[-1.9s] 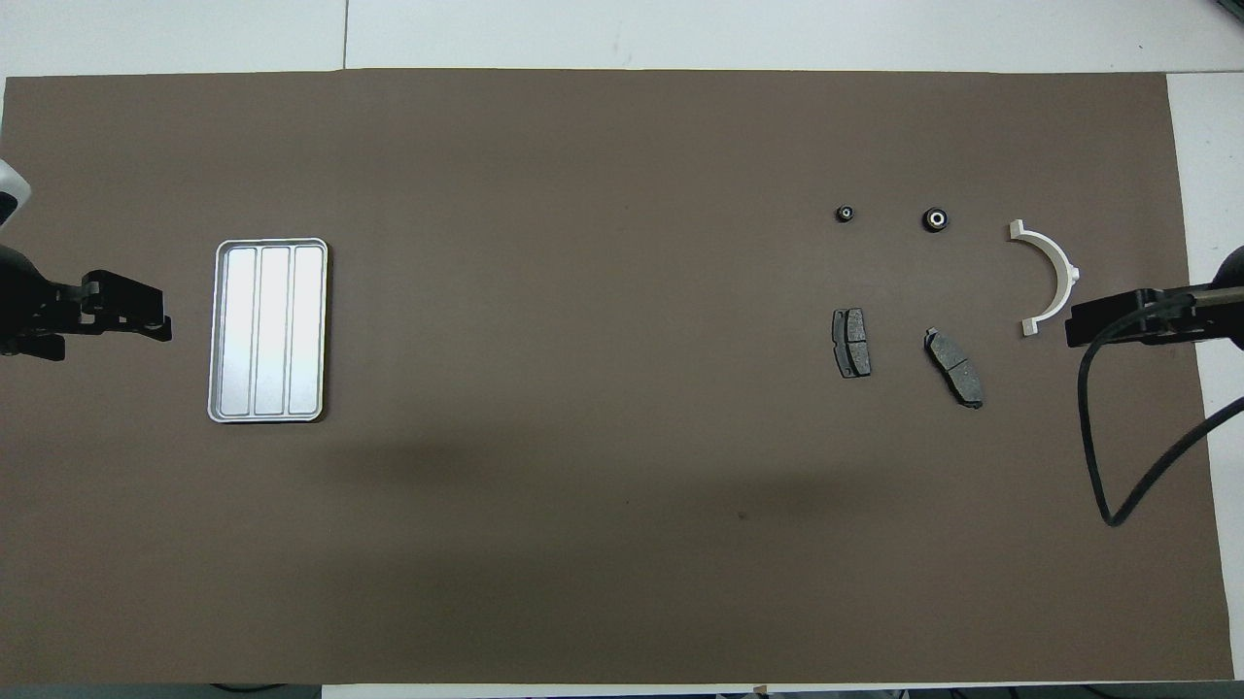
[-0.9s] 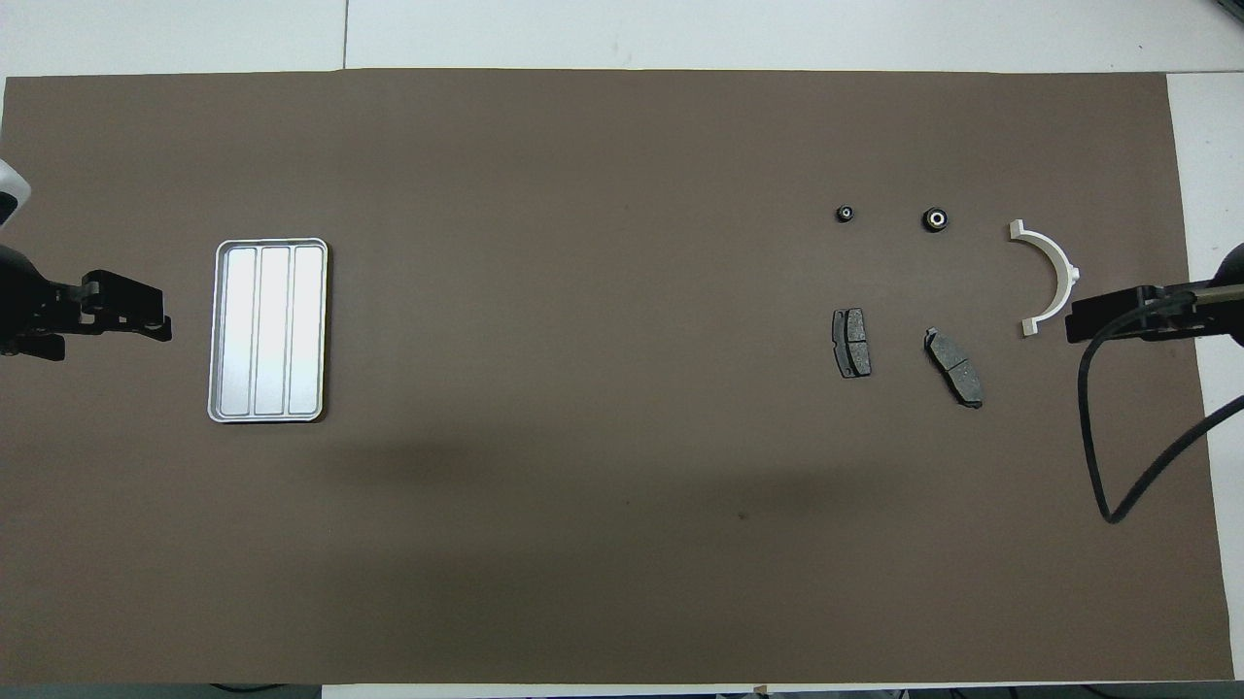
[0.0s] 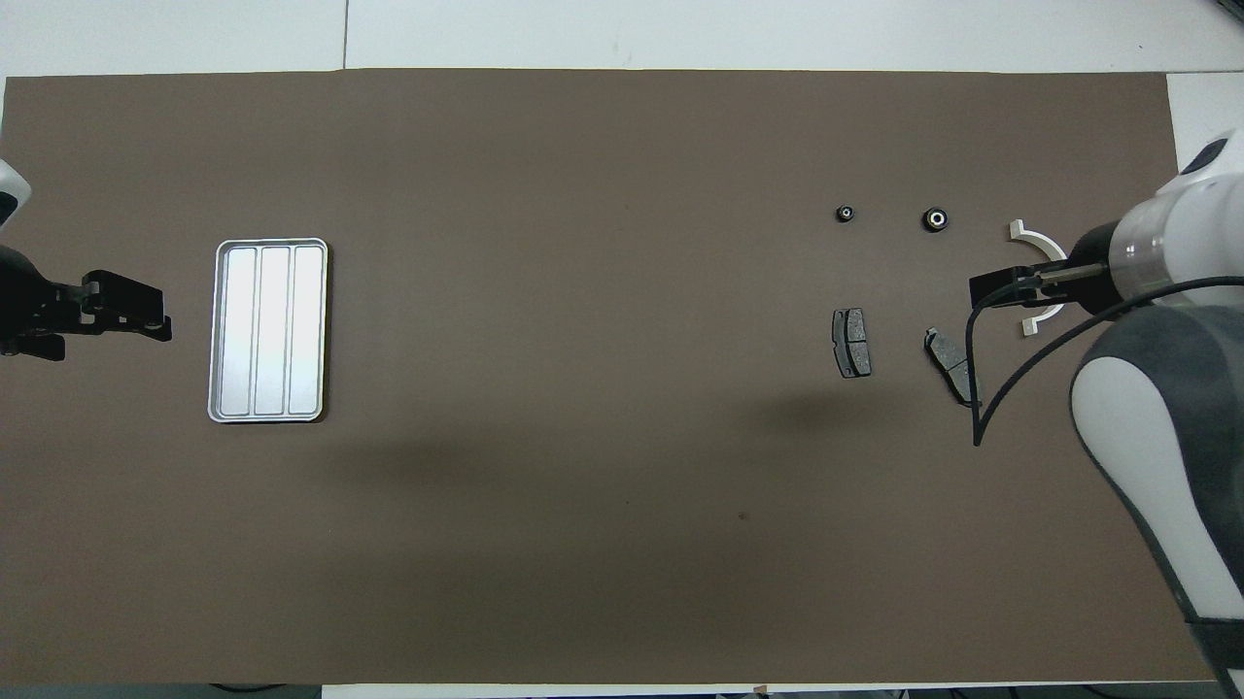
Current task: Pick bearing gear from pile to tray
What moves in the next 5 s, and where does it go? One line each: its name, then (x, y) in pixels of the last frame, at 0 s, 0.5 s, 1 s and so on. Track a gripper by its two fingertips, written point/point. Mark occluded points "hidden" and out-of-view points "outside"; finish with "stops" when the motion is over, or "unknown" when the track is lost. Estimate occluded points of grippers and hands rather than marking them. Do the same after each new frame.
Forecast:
robot's right gripper: (1070, 288)/(978, 297) (949, 267)/(873, 268) (916, 243)/(846, 244) (876, 230)/(810, 229) (882, 226)/(817, 224) (875, 225)/(822, 224) (865, 222)/(830, 221) (858, 218)/(843, 217) (866, 223)/(850, 222) (802, 244)/(781, 239) (596, 325)/(578, 313)

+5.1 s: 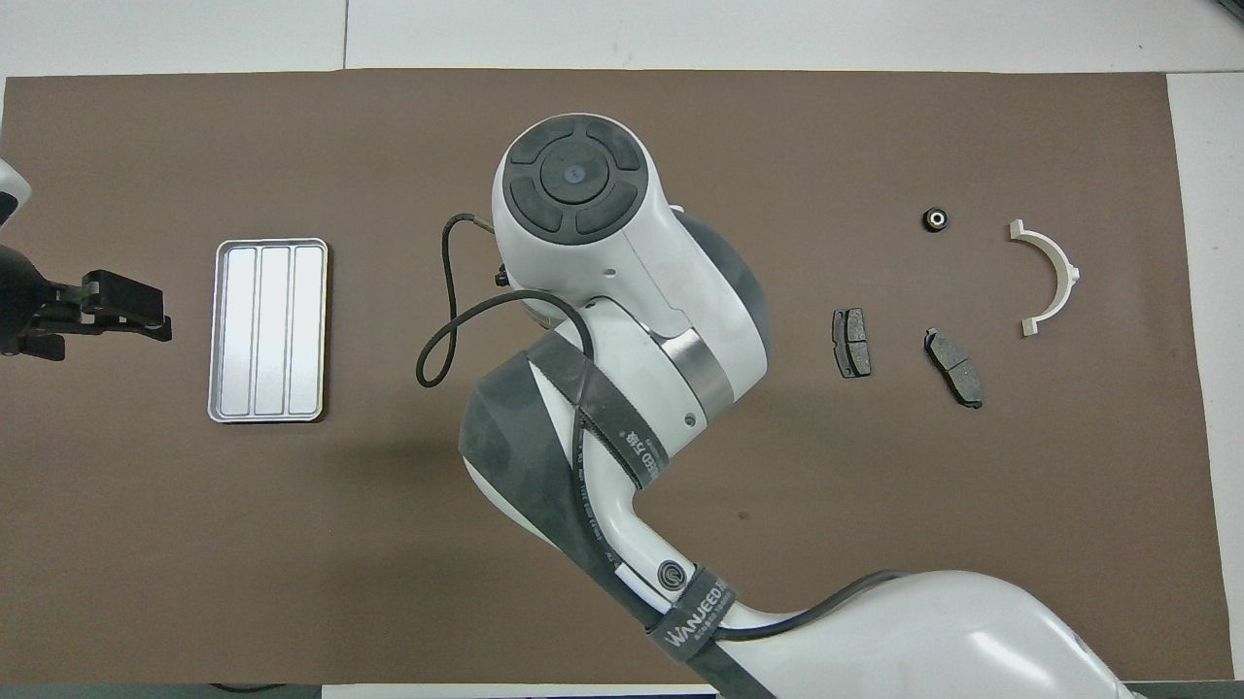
robot's left gripper: (159, 327)/(58, 347) (159, 327)/(58, 347) (159, 327)/(58, 347) (159, 327)/(58, 347) (159, 327)/(58, 347) (161, 328)/(60, 347) (306, 302)/(211, 330) (484, 297)/(408, 324) (563, 302)/(501, 329) (572, 319)/(513, 347) (558, 326)/(518, 345)
robot's right gripper: (580, 326)/(563, 314) (529, 354)/(515, 344) (530, 349)/(517, 340) (537, 353)/(522, 342) (588, 349)/(534, 308) (759, 235)/(678, 214) (955, 165)/(876, 173) (988, 184)/(917, 194) (971, 195)/(905, 202) (957, 212)/(894, 220) (967, 216)/(904, 224)

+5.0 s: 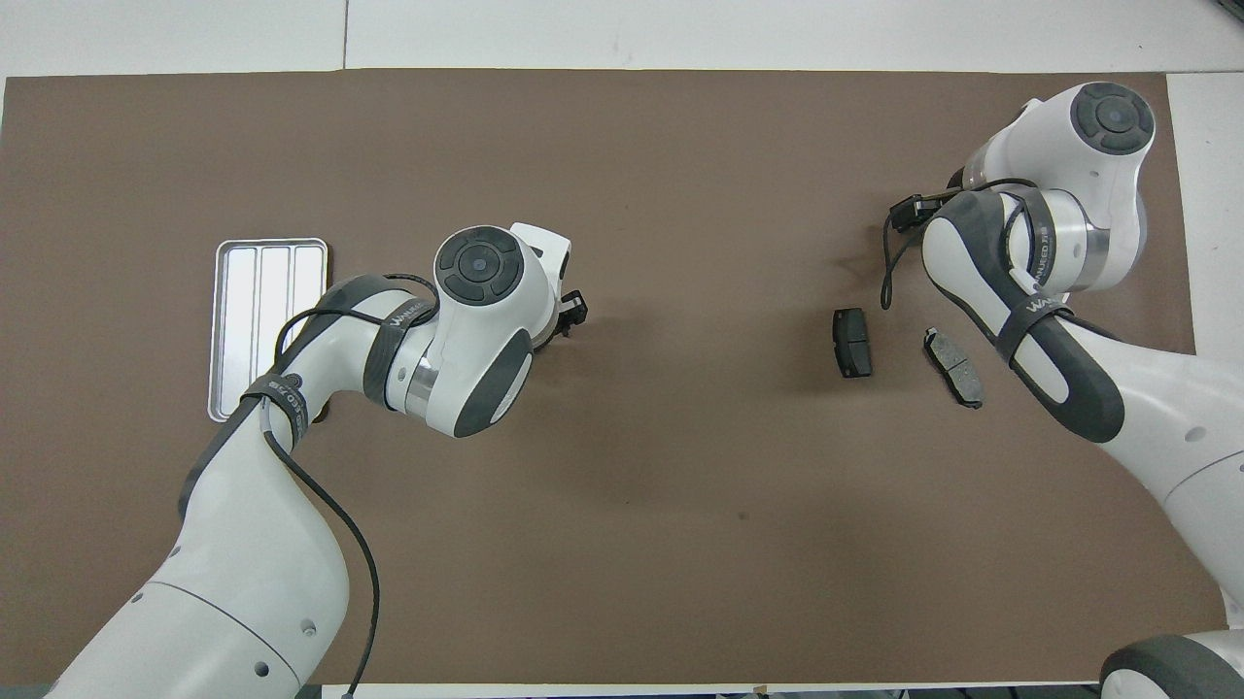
small black bearing gear: hidden hidden hidden (426, 326) (278, 336) (264, 363) (269, 378) stops
robot's left gripper: (560, 325)/(517, 346) (557, 328)/(519, 346) (545, 333)/(530, 340) (434, 319)/(416, 325) (281, 335)/(262, 336) (266, 357)/(248, 356) (274, 373)/(257, 371) (268, 377)/(251, 376) (271, 381)/(254, 380) (281, 377)/(242, 375) (432, 327)/(372, 343)
robot's right gripper: (965, 215)/(902, 224) (963, 219)/(925, 224) (955, 220)/(931, 223) (976, 213)/(950, 217) (881, 263)/(846, 258) (641, 353)/(611, 336) (584, 374)/(560, 357) (553, 379)/(533, 364) (554, 372)/(534, 358) (595, 357)/(539, 312) (722, 260)/(646, 219)

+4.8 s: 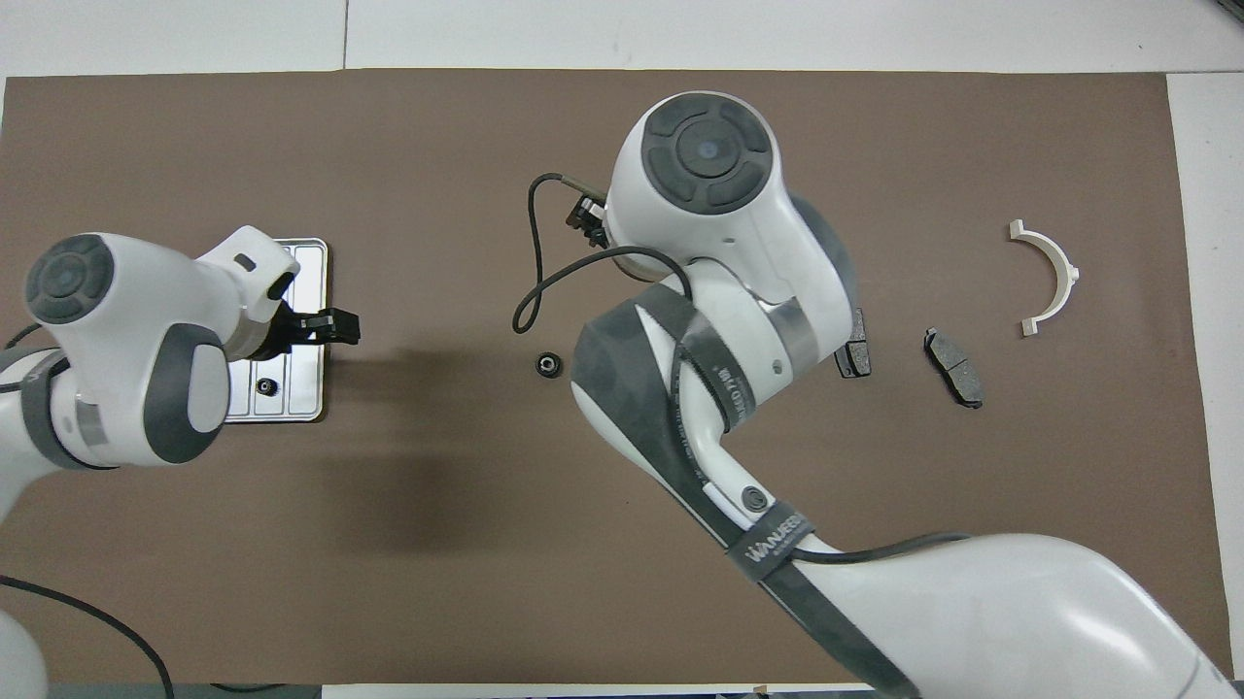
larger black bearing gear: (548, 363) (548, 363) hidden hidden hidden (391, 313) (328, 299) (278, 292) (274, 299) stops
robot's left gripper: (347, 333)/(285, 342) (552, 329)/(492, 352) (563, 342)/(513, 363) (568, 347)/(525, 368) (561, 350)/(536, 362) (427, 309)/(402, 317) (293, 280)/(268, 284) (285, 282)/(260, 285) (286, 291)/(261, 294) stops
robot's right gripper: (670, 284)/(599, 240) (826, 234)/(743, 205) (970, 208)/(880, 203) (1114, 256)/(1013, 265) (1211, 273)/(1096, 290) (1207, 295)/(1093, 306) (1197, 295)/(1084, 305) (1184, 296)/(1072, 305) stops

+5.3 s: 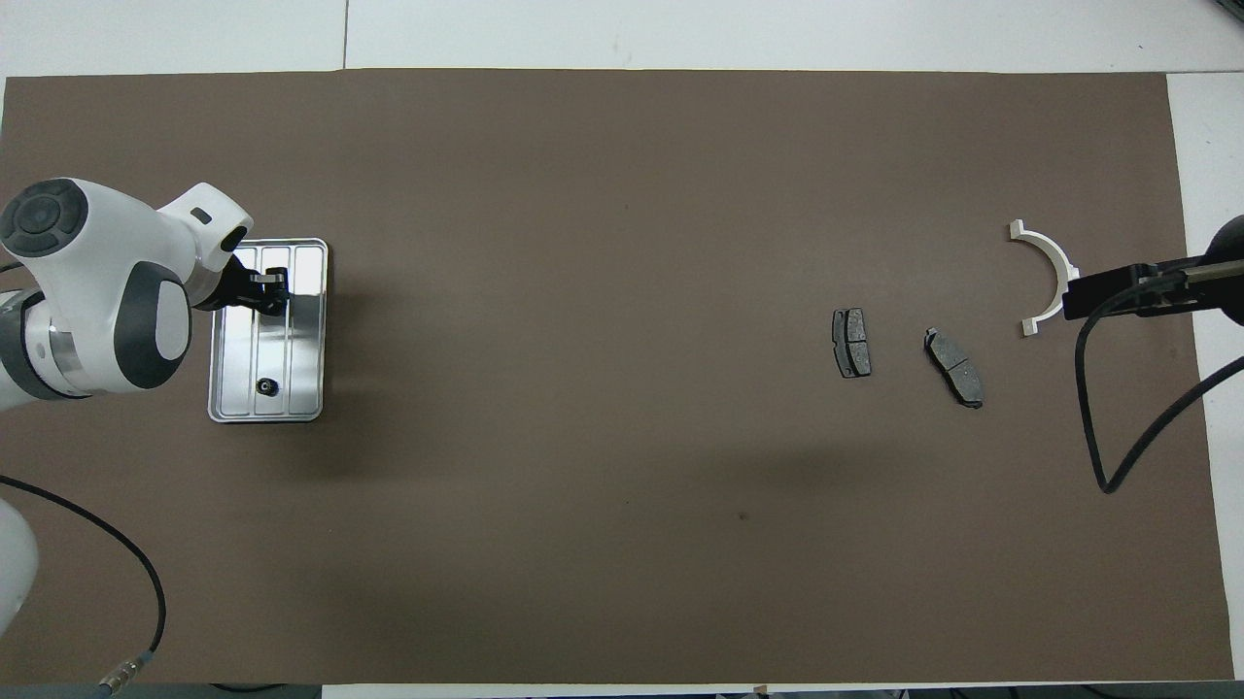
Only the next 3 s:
robot's left gripper: (278, 295)/(253, 298) (291, 292)/(236, 298) (204, 282)/(121, 294) (150, 327)/(53, 340) (168, 323)/(70, 332) stops

